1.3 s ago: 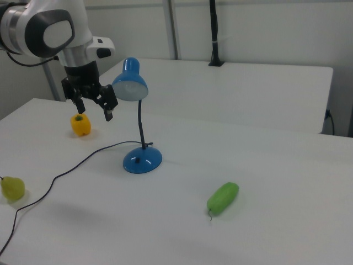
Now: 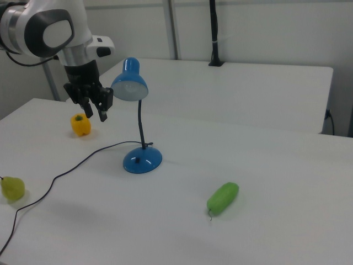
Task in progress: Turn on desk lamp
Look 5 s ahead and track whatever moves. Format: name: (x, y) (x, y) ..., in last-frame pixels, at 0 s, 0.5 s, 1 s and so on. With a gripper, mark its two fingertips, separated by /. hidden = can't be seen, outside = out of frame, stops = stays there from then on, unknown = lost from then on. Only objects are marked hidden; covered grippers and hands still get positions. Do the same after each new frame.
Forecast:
gripper: (105, 120)/(91, 116) (97, 122)/(97, 122) (100, 131)/(100, 131) (105, 153)/(104, 153) (112, 162)/(112, 162) (125, 163)/(125, 163) (133, 158)/(132, 158) (137, 157)/(136, 157) stops

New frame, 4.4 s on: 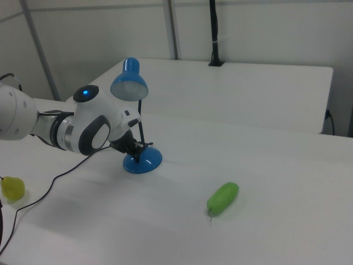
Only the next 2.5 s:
gripper: (137, 157)/(137, 157) (138, 158)/(137, 158) (138, 157)/(138, 157) (132, 160)/(131, 160) (105, 167)/(98, 166) (91, 144)/(66, 139)

